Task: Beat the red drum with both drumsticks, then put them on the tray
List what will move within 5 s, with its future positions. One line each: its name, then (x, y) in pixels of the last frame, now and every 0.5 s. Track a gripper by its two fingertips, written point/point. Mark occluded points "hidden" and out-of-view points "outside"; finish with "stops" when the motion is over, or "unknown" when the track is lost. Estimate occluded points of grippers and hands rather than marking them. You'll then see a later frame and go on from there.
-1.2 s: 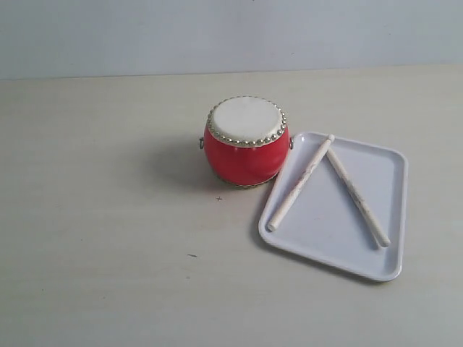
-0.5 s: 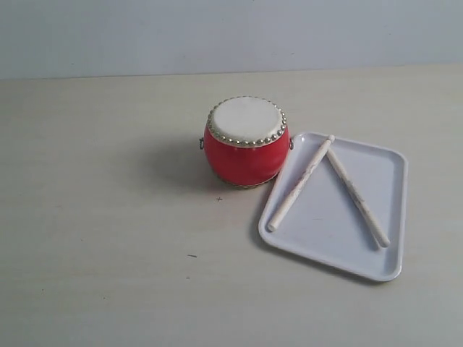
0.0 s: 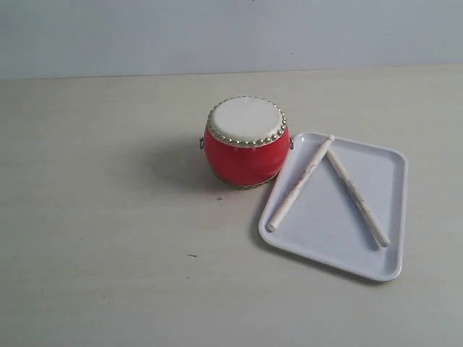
robot's left gripper: outside outside (8, 286)/(8, 286) (8, 286)/(8, 287) outside outside outside outside stops

